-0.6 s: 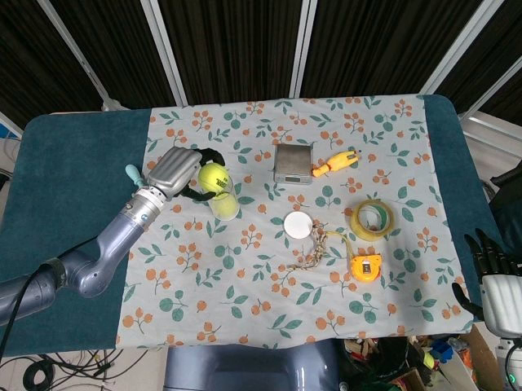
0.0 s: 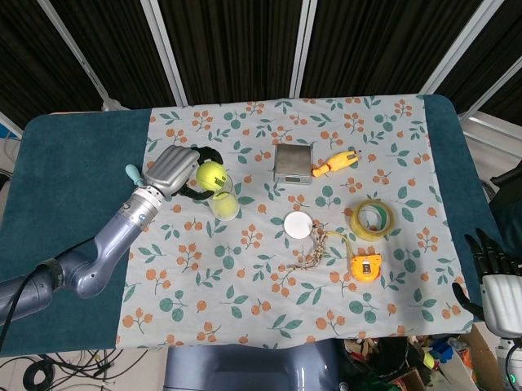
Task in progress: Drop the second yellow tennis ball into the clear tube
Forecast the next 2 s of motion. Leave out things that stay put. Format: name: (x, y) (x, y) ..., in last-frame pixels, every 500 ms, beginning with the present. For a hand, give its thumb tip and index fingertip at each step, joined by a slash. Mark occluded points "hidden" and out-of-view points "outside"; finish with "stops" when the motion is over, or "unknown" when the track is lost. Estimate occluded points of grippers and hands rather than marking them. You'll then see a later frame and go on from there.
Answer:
yellow tennis ball: (211, 176) (212, 175) (215, 180) (223, 195) (219, 193)
left robot hand: (214, 192)/(222, 163) (214, 192)/(222, 162) (215, 194)/(225, 160) (210, 204)/(226, 149) (191, 207)/(209, 152)

